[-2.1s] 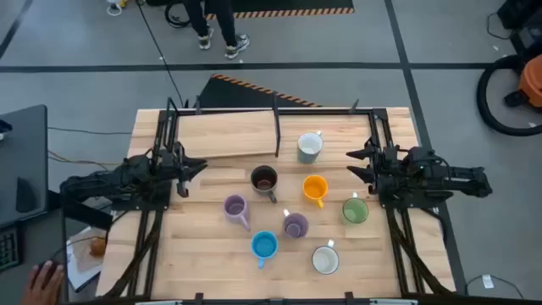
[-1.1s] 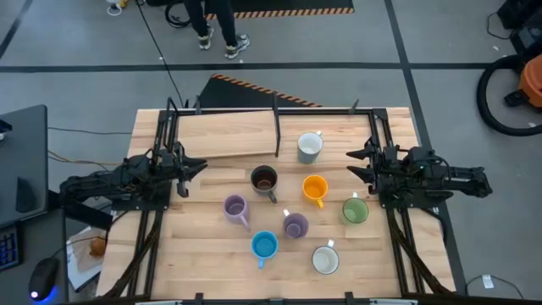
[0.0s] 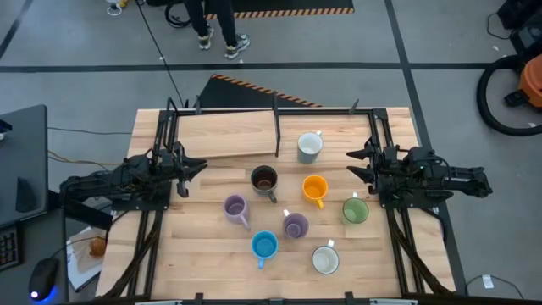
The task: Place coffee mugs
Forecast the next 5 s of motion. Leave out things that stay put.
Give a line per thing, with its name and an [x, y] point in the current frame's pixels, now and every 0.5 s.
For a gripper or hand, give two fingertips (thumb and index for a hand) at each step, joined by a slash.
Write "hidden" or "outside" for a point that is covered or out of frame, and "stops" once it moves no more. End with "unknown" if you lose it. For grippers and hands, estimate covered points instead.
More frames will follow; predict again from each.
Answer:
robot's left gripper: [207, 161]/[208, 164] [207, 160]/[207, 163] [208, 164]/[208, 167] [216, 166]/[217, 168] [227, 164]/[228, 167] [231, 197]/[230, 200] [232, 197]/[232, 200] [234, 202]/[236, 210] [250, 209]/[250, 219] [248, 222]/[247, 231] [237, 227]/[237, 237]
robot's right gripper: [347, 166]/[346, 154] [348, 165]/[347, 153] [355, 162]/[351, 151] [352, 152]/[351, 143] [337, 152]/[339, 143] [324, 167]/[324, 156] [307, 163]/[310, 152] [304, 160]/[307, 149] stops

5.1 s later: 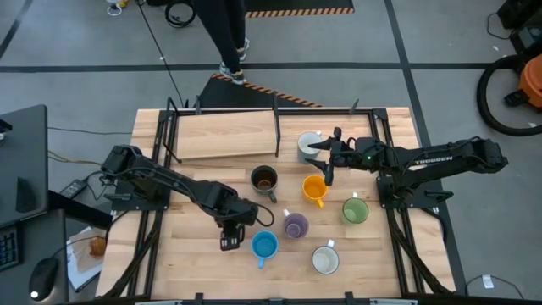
robot's left gripper: [233, 228]/[234, 237] [220, 231]/[222, 240] [221, 230]/[222, 239] [216, 223]/[218, 232] [209, 211]/[211, 220] [209, 198]/[211, 207] [199, 196]/[202, 204] [229, 199]/[235, 206] [234, 206]/[241, 212] [237, 206]/[241, 211] [225, 214]/[226, 215]

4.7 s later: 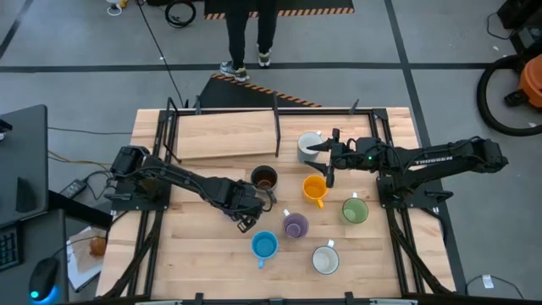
light purple ribbed mug: [231, 208] hidden hidden hidden [247, 119] [257, 114] [257, 116] [255, 119] stops
human hand on the left: outside outside outside outside outside [223, 298]/[233, 286] [221, 300]/[231, 288] [219, 301]/[229, 290] [218, 302]/[228, 291] [218, 302]/[227, 290] [213, 303]/[218, 292]
robot's left gripper: [237, 208]/[239, 210] [215, 213]/[215, 215] [218, 181]/[218, 183] [229, 146]/[228, 148] [242, 126]/[242, 128] [254, 117]/[254, 118] [255, 120]/[254, 121] [250, 122]/[250, 124] [249, 122]/[249, 125] [250, 120]/[249, 127] [246, 114]/[245, 122]

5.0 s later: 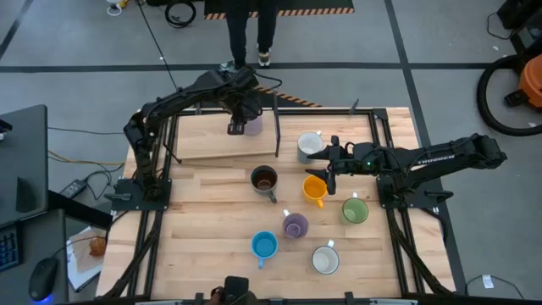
robot's left gripper: [246, 114]/[245, 122] [234, 132]/[235, 138] [234, 129]/[236, 135] [236, 126]/[241, 135] [238, 123]/[244, 132] [241, 124]/[247, 133] [243, 122]/[249, 130] [247, 119]/[253, 127] [242, 121]/[248, 129] [239, 148]/[243, 158] [247, 157]/[249, 168]
robot's right gripper: [305, 169]/[307, 157] [305, 171]/[306, 159] [305, 171]/[306, 159] [304, 170]/[306, 158] [304, 170]/[306, 158] [304, 169]/[306, 157] [304, 169]/[306, 157] [304, 169]/[306, 157] [304, 170]/[306, 157] [304, 169]/[306, 156] [297, 179]/[298, 167]

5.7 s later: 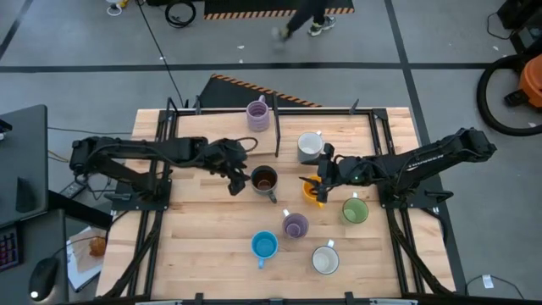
dark gray mug: [264, 182] [264, 182] [264, 182] [264, 182] [264, 182] [259, 178] [252, 165] [257, 145] [259, 139] stops
robot's left gripper: [247, 169]/[251, 179] [253, 174]/[257, 185] [260, 177]/[260, 189] [265, 184]/[263, 196] [263, 184]/[262, 192] [257, 186]/[257, 187] [247, 171]/[247, 171] [251, 151]/[250, 152] [252, 145]/[252, 146] stops

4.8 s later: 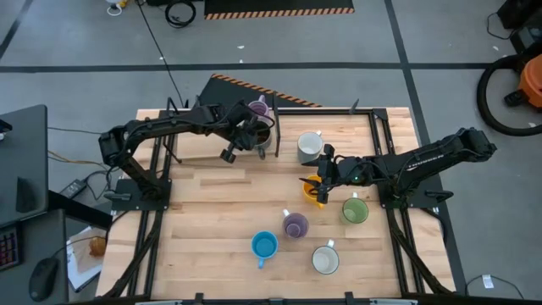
robot's left gripper: [253, 144]/[252, 145] [253, 140]/[252, 143] [254, 138]/[250, 144] [251, 134]/[248, 141] [241, 136]/[241, 144] [242, 150]/[243, 157] [248, 157]/[249, 164] [256, 157]/[258, 164] [244, 141]/[245, 148] [242, 130]/[243, 137] [242, 125]/[245, 132]

